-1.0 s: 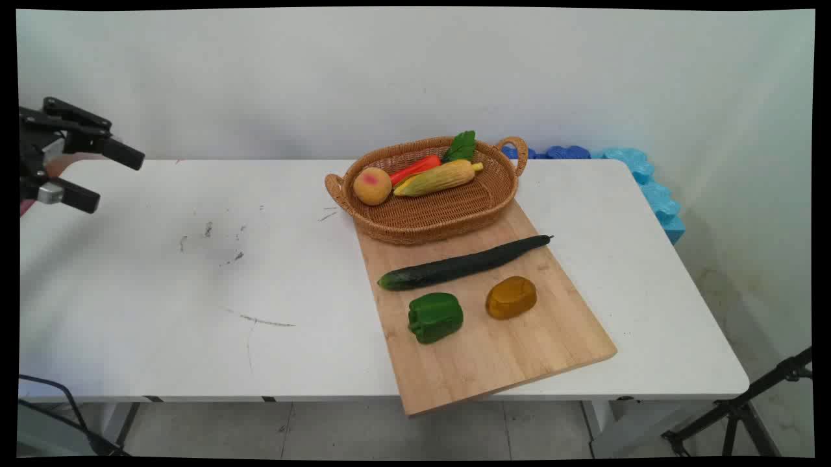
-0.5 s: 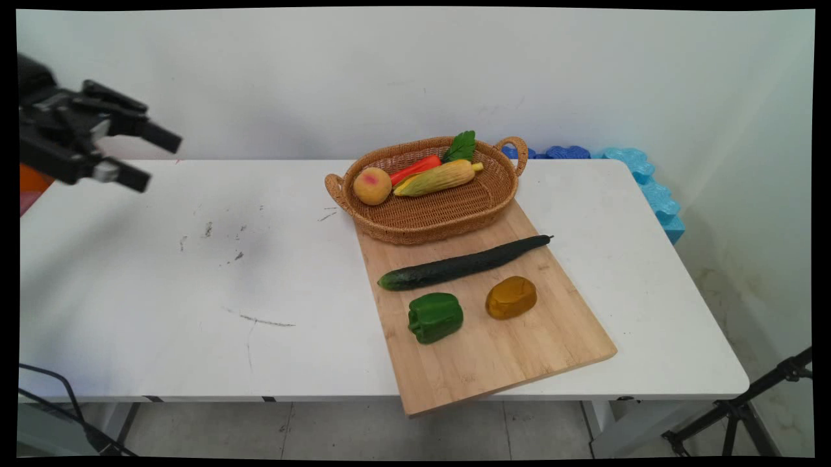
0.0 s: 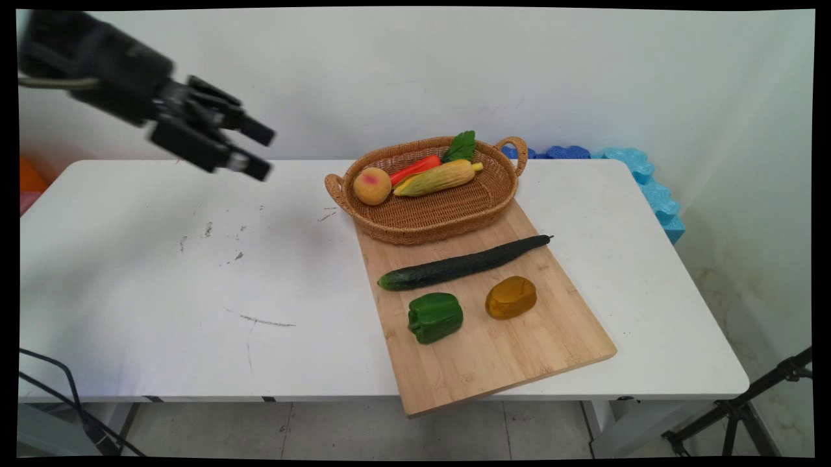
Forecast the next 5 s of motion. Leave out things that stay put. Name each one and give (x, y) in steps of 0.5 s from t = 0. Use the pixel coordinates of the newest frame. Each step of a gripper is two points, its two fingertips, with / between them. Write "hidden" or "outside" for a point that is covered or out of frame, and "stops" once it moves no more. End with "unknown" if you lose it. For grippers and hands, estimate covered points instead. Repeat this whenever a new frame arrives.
dark green cucumber: (462, 266) (462, 266) (462, 266) (462, 266) (462, 266) (463, 267) (471, 245) (477, 218) (467, 157) (448, 151) (447, 165)
black robot gripper: (267, 171)/(273, 137) (363, 214)/(351, 177) (413, 254)/(396, 220) (427, 278)/(415, 246) (432, 287)/(421, 256) (428, 285)/(421, 268) (429, 260)/(422, 244) (430, 231)/(423, 215) (427, 170)/(422, 158) (415, 160)/(410, 150) (415, 175)/(410, 165)

